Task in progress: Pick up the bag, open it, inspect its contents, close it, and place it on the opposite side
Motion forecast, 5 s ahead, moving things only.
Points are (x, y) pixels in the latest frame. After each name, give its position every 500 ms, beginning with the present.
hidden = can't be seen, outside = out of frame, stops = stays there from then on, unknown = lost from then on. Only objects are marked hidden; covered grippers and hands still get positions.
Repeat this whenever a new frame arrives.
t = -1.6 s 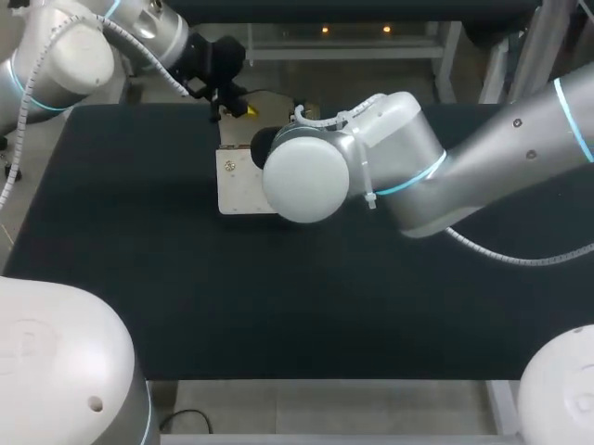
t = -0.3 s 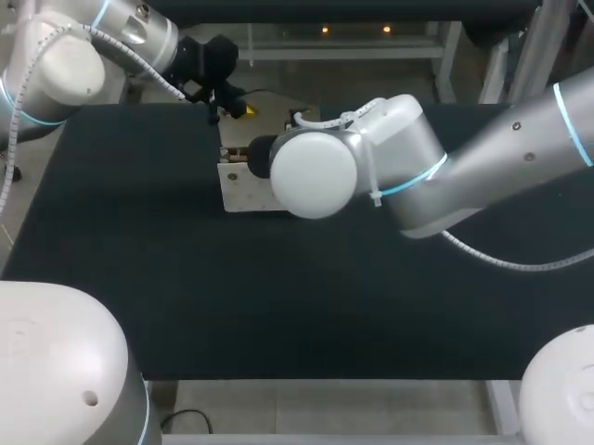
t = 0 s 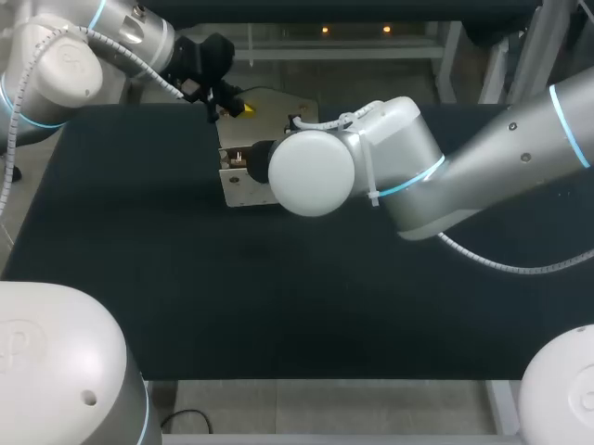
white handbag: (272, 154) (271, 152) (270, 149) (271, 149) (273, 156) (274, 162) (275, 166) stops
robot's left gripper: (248, 107) (249, 110) (250, 110) (251, 114) (253, 112) (256, 113) (256, 119) stops
robot's right gripper: (294, 154) (296, 159) (295, 159) (297, 162) (296, 152) (298, 138) (299, 148) (300, 153) (298, 158) stops

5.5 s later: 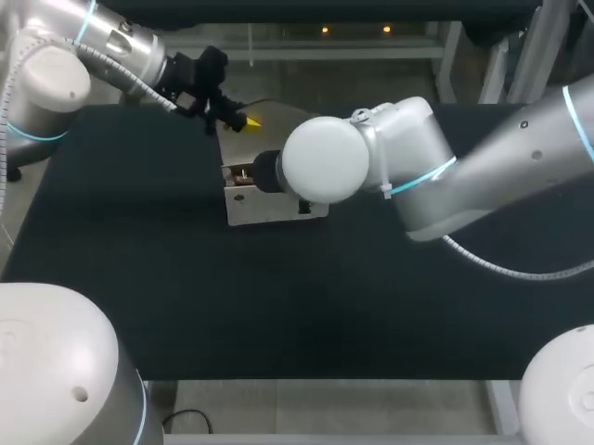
robot's left gripper: (253, 122) (252, 124) (251, 121) (250, 121) (249, 121) (251, 121) (249, 121) (251, 122) (251, 123) (250, 126) (251, 134)
robot's right gripper: (298, 169) (290, 173) (294, 177) (293, 179) (292, 177) (292, 176) (289, 170) (288, 149) (291, 142) (293, 172) (293, 180)

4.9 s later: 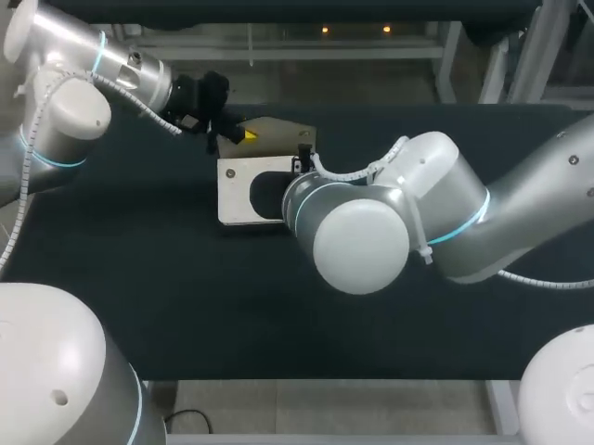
white handbag: (266, 173) (264, 174) (265, 183) (267, 191) (267, 195) (267, 196) (266, 198) (265, 205) stops
robot's left gripper: (251, 134) (248, 132) (254, 150) (255, 159) (258, 160) (256, 161) (257, 163) (257, 172) (252, 171) (249, 161) (247, 178)
robot's right gripper: (292, 180) (289, 185) (280, 219) (289, 233) (295, 227) (295, 220) stops

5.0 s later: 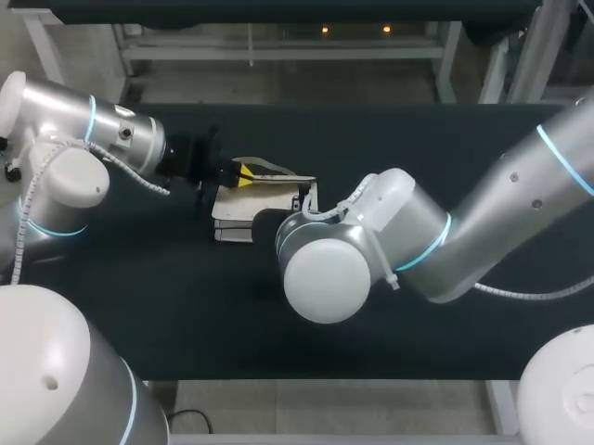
robot's left gripper: (247, 178) (246, 180) (244, 192) (245, 193) (247, 187) (249, 194) (250, 197) (247, 195) (247, 188) (245, 195) (246, 194)

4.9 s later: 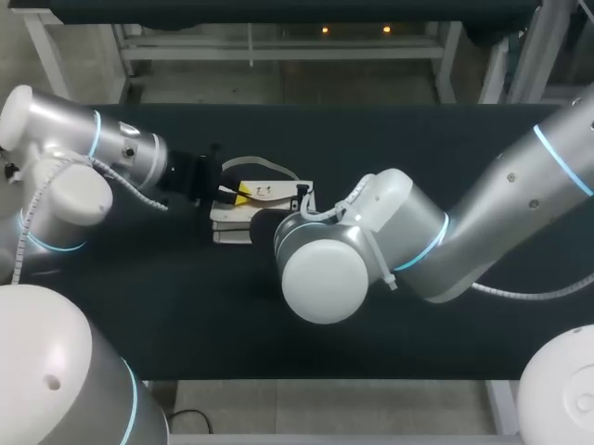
robot's left gripper: (244, 195) (248, 192) (247, 193) (243, 192) (241, 181) (223, 186) (199, 195) (202, 191) (190, 168) (188, 179) (188, 182)
robot's right gripper: (295, 217) (296, 217) (296, 217) (295, 217) (295, 214) (302, 202) (310, 181) (312, 176) (331, 148) (342, 158) (345, 158)

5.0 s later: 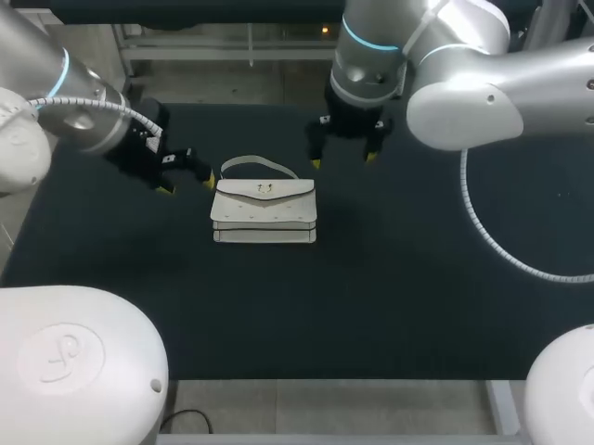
robot's left gripper: (188, 182) (181, 188) (185, 192) (201, 190) (208, 187) (215, 186) (218, 187) stops
robot's right gripper: (345, 158) (341, 168) (338, 179) (327, 185) (324, 186) (319, 187) (310, 191) (309, 192) stops

